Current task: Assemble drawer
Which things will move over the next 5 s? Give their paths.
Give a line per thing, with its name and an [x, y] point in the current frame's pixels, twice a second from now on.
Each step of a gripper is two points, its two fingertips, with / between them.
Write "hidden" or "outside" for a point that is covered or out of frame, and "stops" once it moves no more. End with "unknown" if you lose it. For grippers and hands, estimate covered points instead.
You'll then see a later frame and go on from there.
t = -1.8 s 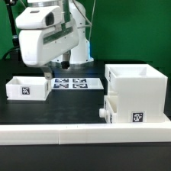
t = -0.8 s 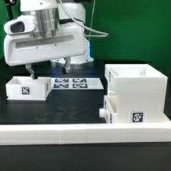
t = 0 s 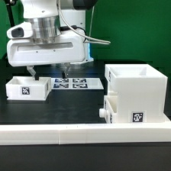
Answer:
white drawer tray with knob: [29, 88] [29, 88] [29, 88] [29, 88] [30, 88] [35, 81] [40, 75] [40, 77] [41, 81] [48, 84] [54, 87]
gripper: [38, 80]/[62, 78] [38, 87]/[61, 86] [36, 92]/[59, 91] [44, 92]/[50, 92] [46, 92]/[48, 92] [51, 88]/[52, 88] [57, 77]/[58, 77] [54, 79]/[55, 79] [54, 80]/[55, 79] [54, 81]/[54, 80] [55, 84]/[56, 83]

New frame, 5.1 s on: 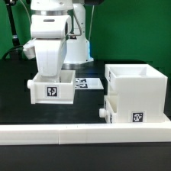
white drawer tray with knob: [54, 87] [69, 92] [79, 94] [85, 95] [92, 95] [94, 96] [98, 96] [100, 96] stops
gripper: [56, 84]/[57, 83] [73, 90]/[73, 90] [75, 91]/[75, 91] [85, 91]/[85, 90] [87, 92]/[87, 92] [90, 93]/[90, 92] [93, 92]/[93, 92] [95, 92]/[95, 91] [89, 77]/[86, 69] [62, 85]/[59, 73] [54, 88]/[52, 76]

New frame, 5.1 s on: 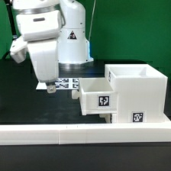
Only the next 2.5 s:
white drawer tray with knob: [101, 96] [101, 96] [105, 95] [125, 95] [130, 95] [130, 95]
gripper: [51, 90]/[50, 78] [54, 94]/[55, 80] [74, 95]/[75, 80] [93, 95]/[93, 80] [88, 93]/[89, 78] [79, 86]/[83, 73]

